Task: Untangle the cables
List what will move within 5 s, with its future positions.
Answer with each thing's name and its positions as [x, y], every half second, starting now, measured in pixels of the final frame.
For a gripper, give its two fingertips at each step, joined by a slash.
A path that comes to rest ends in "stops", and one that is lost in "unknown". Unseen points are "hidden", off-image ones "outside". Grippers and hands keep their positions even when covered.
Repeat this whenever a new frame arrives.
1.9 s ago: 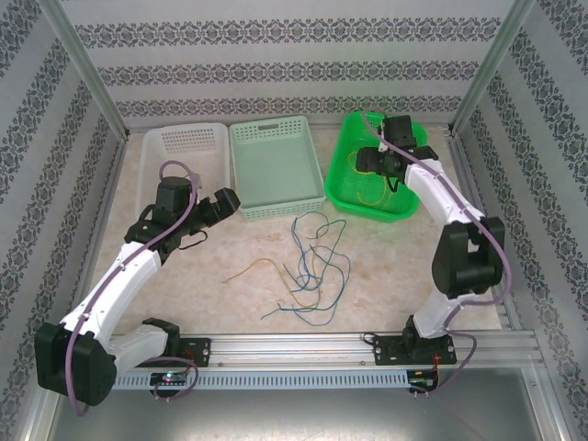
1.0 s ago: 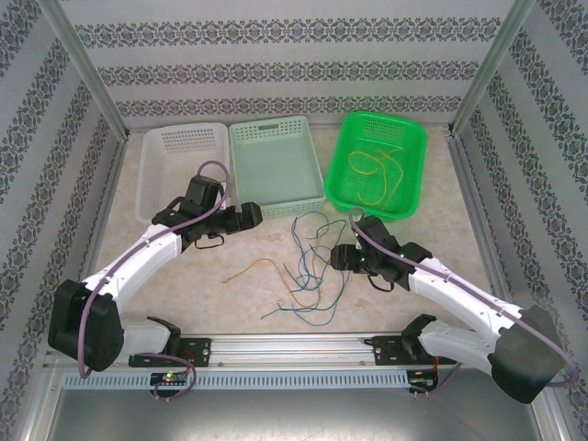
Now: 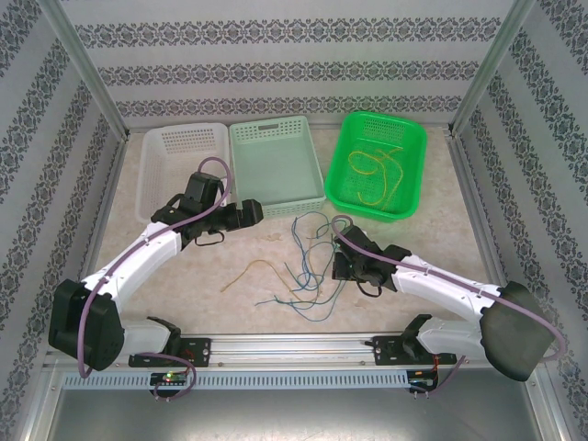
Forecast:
robot's left gripper: [232, 221]/[260, 214] [264, 228]/[288, 226] [286, 238]/[302, 235] [292, 239]/[308, 235] [298, 239]/[311, 235] [301, 236]/[313, 233] [300, 237]/[312, 233] [298, 238]/[310, 235] [303, 243]/[312, 241] [300, 243]/[305, 243] [302, 242]/[303, 242]
robot's right gripper: [340, 267]/[341, 267] [337, 264]/[346, 265] [340, 263]/[352, 264] [338, 259]/[351, 261] [343, 259]/[356, 261] [349, 258]/[363, 260] [347, 260]/[361, 261] [347, 258]/[361, 260] [349, 257]/[363, 259] stops

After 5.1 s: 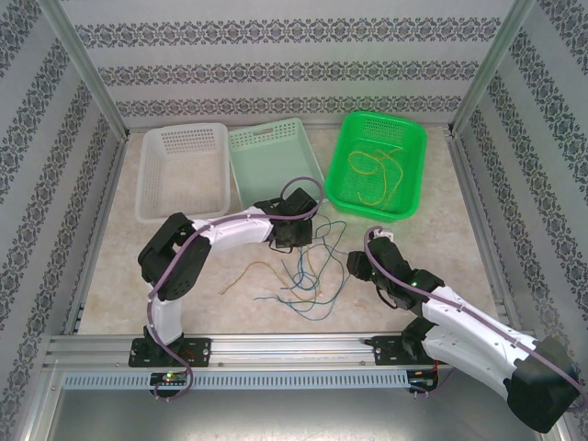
short blue cable: [305, 241] [299, 225] [296, 214] [295, 208] [295, 203] [282, 182] [261, 152] [250, 126] [254, 109] [258, 142] [263, 162]
long blue cable: [312, 283] [312, 281] [311, 279] [310, 277] [309, 275] [308, 274] [307, 272] [310, 266] [316, 254] [322, 241] [321, 230]
short green cable: [306, 284] [307, 282] [307, 281] [306, 280] [306, 279] [306, 278] [307, 278] [309, 277] [316, 275] [324, 267] [325, 258]
yellow cable: [282, 274] [281, 272] [281, 271] [281, 271] [280, 270] [280, 270] [280, 270] [284, 271] [292, 272] [301, 267] [301, 259]
long green cable: [321, 266] [320, 265] [320, 265] [319, 266] [319, 266] [319, 266] [319, 266] [321, 265] [326, 262] [339, 258] [346, 258]
robot's left gripper: [302, 240]/[303, 240] [303, 215]/[304, 215] [296, 198]/[297, 198] [297, 192]/[297, 192] [296, 186]/[296, 186] [272, 168]/[272, 168] [249, 123]/[250, 123] [245, 102]/[246, 101] [246, 83]/[247, 83] [259, 116]/[259, 116] [248, 153]/[268, 148]
robot's right gripper: [352, 257]/[366, 259] [348, 258]/[361, 259] [325, 252]/[341, 249] [305, 255]/[322, 247] [294, 257]/[310, 249] [299, 254]/[300, 254] [310, 264]/[310, 263] [315, 264]/[315, 264] [330, 264]/[331, 264] [345, 249]/[345, 249] [321, 219]/[322, 219]

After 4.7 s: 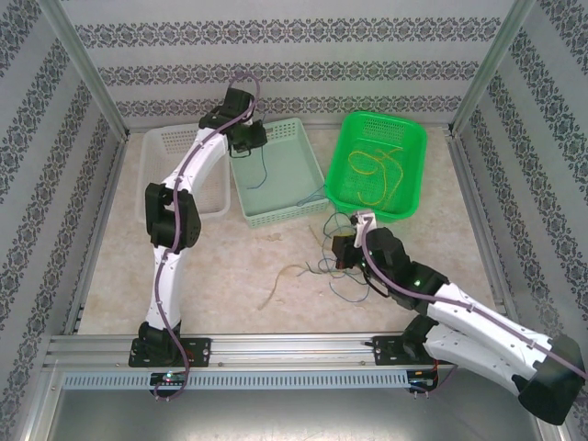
short blue cable: [260, 160] [265, 164] [271, 168] [275, 171] stops
long blue cable: [323, 236] [319, 226] [315, 215] [311, 206] [311, 203] [310, 199] [311, 195] [316, 189] [324, 163] [306, 164] [288, 166]
short green cable: [328, 263] [323, 254] [318, 246] [314, 239] [311, 241] [309, 244] [306, 247] [303, 254] [290, 262] [288, 262] [285, 262]
yellow cable: [304, 265] [299, 256] [294, 248] [291, 241] [293, 243] [294, 245] [294, 248] [286, 255] [273, 258] [269, 257] [264, 255]
long green cable: [345, 256] [346, 259] [347, 261] [348, 263] [346, 262] [344, 261] [342, 260] [336, 258] stops
robot's left gripper: [258, 140]/[261, 139] [241, 166]/[269, 160] [239, 169]/[267, 164] [262, 209]/[284, 207] [275, 236]/[295, 242] [293, 240]/[313, 244] [300, 235]/[302, 235] [294, 239]/[295, 239] [281, 249]/[282, 249] [278, 249]/[279, 249] [273, 249]/[274, 249]
robot's right gripper: [334, 238]/[334, 238] [318, 218]/[319, 218] [313, 204]/[314, 204] [307, 201]/[307, 201] [303, 197]/[304, 196] [298, 193]/[299, 192] [299, 189]/[300, 189] [320, 177]/[321, 177] [352, 129]/[353, 129] [300, 119]/[301, 119] [277, 135]/[278, 136]

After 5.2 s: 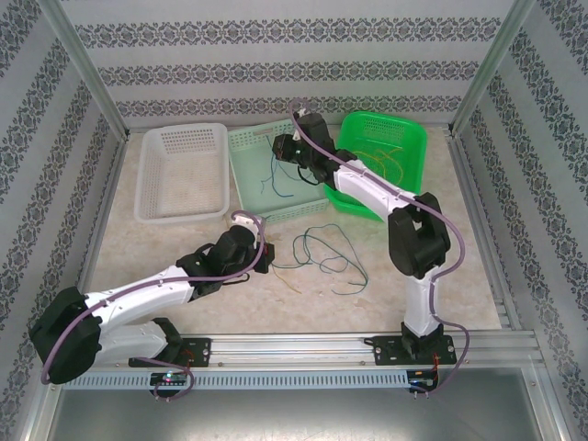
short green cable: [284, 262] [284, 262] [284, 262] [284, 262] [284, 261] [284, 261] [285, 257] [289, 241] [294, 221] [284, 181] [236, 147]
yellow cable: [263, 255] [263, 255] [263, 255] [263, 254] [263, 254] [263, 254] [265, 253] [270, 249] [274, 246] stops
robot's left gripper: [272, 248]/[273, 248] [271, 249]/[271, 249] [273, 248]/[273, 248] [274, 247]/[275, 247] [275, 246]/[276, 246] [275, 247]/[277, 247] [272, 247]/[275, 247] [261, 246]/[283, 243] [226, 236]/[252, 230] [224, 241]/[254, 239] [189, 236]/[220, 230]
robot's right gripper: [276, 144]/[279, 145] [267, 156]/[286, 163] [283, 182]/[301, 184] [301, 250]/[314, 245] [290, 266]/[304, 252] [281, 272]/[293, 257] [282, 265]/[283, 263] [285, 258]/[286, 257] [291, 240]/[291, 240] [278, 193]/[279, 193] [236, 151]/[236, 151]

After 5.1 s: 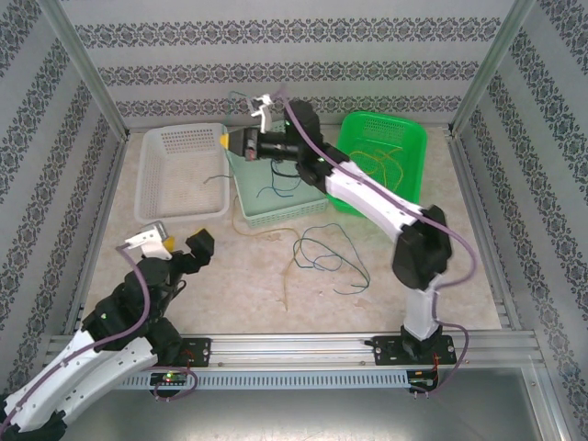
short green cable: [226, 140] [201, 161] [207, 166] [212, 171] [211, 173] [206, 171] [205, 169] [200, 164] [193, 156] [187, 152] [189, 156]
robot's left gripper: [175, 237]/[206, 229] [151, 248]/[183, 236] [151, 250]/[182, 236] [155, 249]/[188, 236] [168, 230]/[200, 220] [200, 211]/[218, 205] [198, 202]/[219, 196] [207, 189]/[216, 186] [196, 182]/[197, 182] [182, 185]/[183, 185] [184, 185]/[186, 184]
robot's right gripper: [222, 141]/[223, 141] [199, 148]/[199, 148] [195, 156]/[200, 161] [198, 160]/[210, 170] [194, 162]/[207, 171] [192, 153]/[207, 162] [193, 155]/[207, 164] [195, 151]/[208, 161] [195, 152]/[207, 162] [220, 150]/[234, 159] [268, 160]/[282, 169]

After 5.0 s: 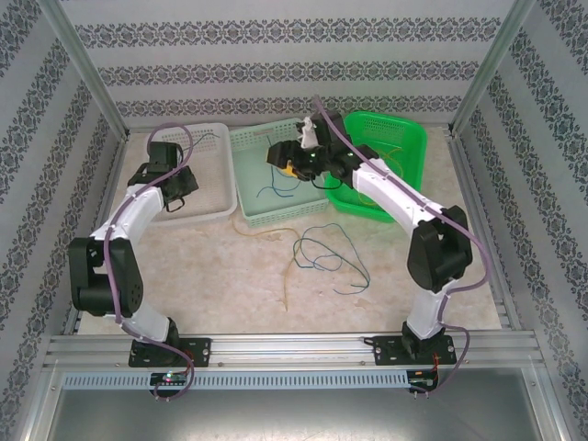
short green cable: [189, 156] [202, 167] [207, 175] stops
yellow cable: [274, 244] [274, 244] [274, 244] [274, 244] [273, 244] [271, 244] [263, 239] [322, 165] [385, 150] stops
robot's left gripper: [184, 185]/[186, 184] [177, 193]/[196, 184] [165, 184]/[195, 169] [153, 186]/[184, 169] [155, 198]/[185, 181] stops
robot's right gripper: [267, 160]/[281, 168] [317, 200]/[335, 206] [342, 237]/[361, 242] [300, 260]/[317, 260] [281, 276]/[296, 275] [289, 278]/[289, 278] [294, 254]/[295, 254] [353, 204]/[354, 204] [395, 177]/[396, 178] [391, 170]/[392, 170] [399, 175]/[400, 175]

